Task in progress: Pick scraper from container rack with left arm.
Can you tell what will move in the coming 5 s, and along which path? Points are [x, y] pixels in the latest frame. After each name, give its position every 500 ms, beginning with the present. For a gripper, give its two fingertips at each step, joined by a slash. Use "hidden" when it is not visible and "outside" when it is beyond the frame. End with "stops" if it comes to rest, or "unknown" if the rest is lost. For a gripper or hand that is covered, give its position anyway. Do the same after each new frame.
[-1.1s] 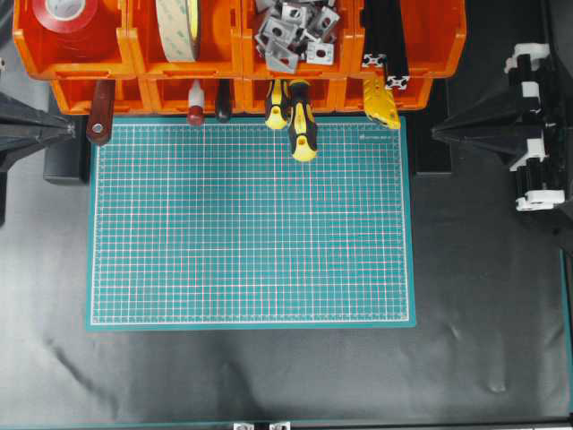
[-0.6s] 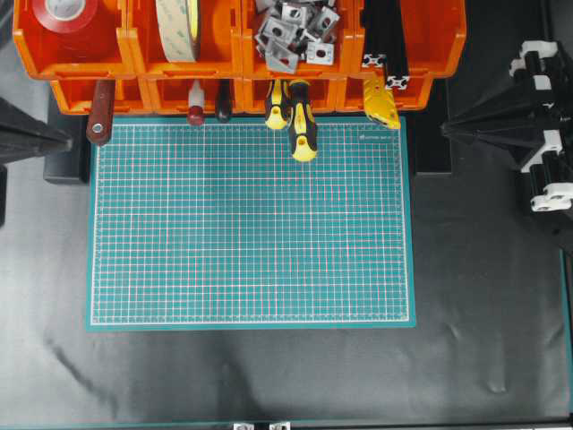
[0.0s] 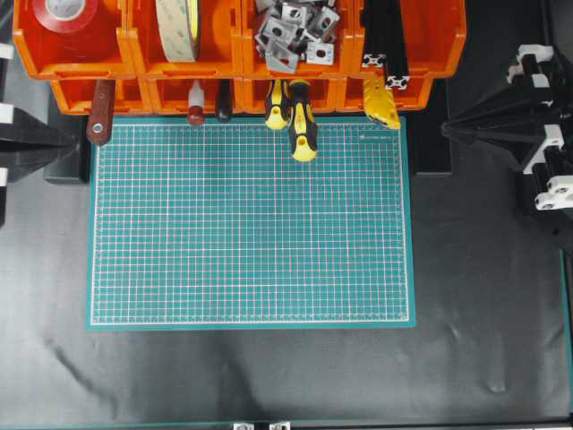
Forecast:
scraper with wooden handle: [105, 81] [105, 81] [105, 81] [105, 81] [105, 81] [107, 80] [102, 104] [115, 186] [228, 230] [271, 193] [278, 187]
robot's left gripper: [75, 139]/[74, 146] [77, 153]/[79, 159] [82, 150]/[84, 159] [95, 100]/[110, 168] [95, 90]/[109, 155] [101, 106]/[108, 139] [77, 124]/[83, 146] [83, 230]/[85, 252] [219, 259]/[212, 274] [264, 210]/[257, 226] [272, 202]/[265, 218]
robot's right gripper: [445, 127]/[443, 117] [447, 126]/[446, 116] [452, 129]/[450, 119] [460, 132]/[458, 122] [461, 133]/[459, 123] [461, 138]/[459, 128] [462, 141]/[460, 131] [467, 140]/[465, 130] [476, 141]/[473, 131] stops

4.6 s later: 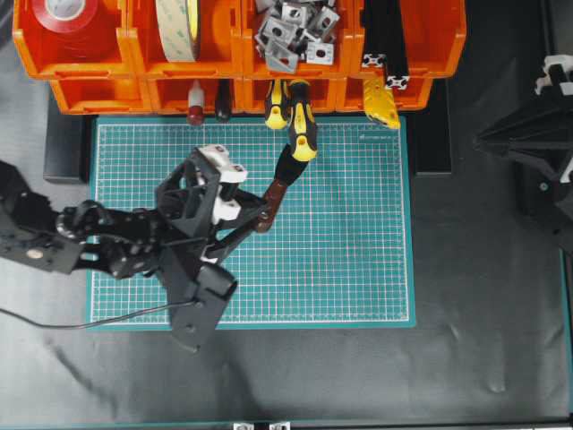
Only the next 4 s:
scraper with wooden handle: [279, 186] [278, 187] [273, 193] [264, 207] [257, 218] stops
robot's left gripper: [268, 206]/[261, 222] [272, 199]/[265, 215] [273, 175]/[257, 237] [211, 213]/[214, 278] [161, 193]/[175, 258] [41, 132]/[33, 208] [3, 97]/outside [1, 77]/[2, 149] [2, 77]/[4, 148]
robot's right gripper: [477, 141]/[475, 131] [482, 138]/[479, 129] [488, 135]/[485, 125] [486, 133]/[483, 123] [490, 131]/[488, 121] [502, 121]/[499, 110] [501, 122]/[498, 111] [492, 129]/[490, 119] [487, 131]/[485, 121]

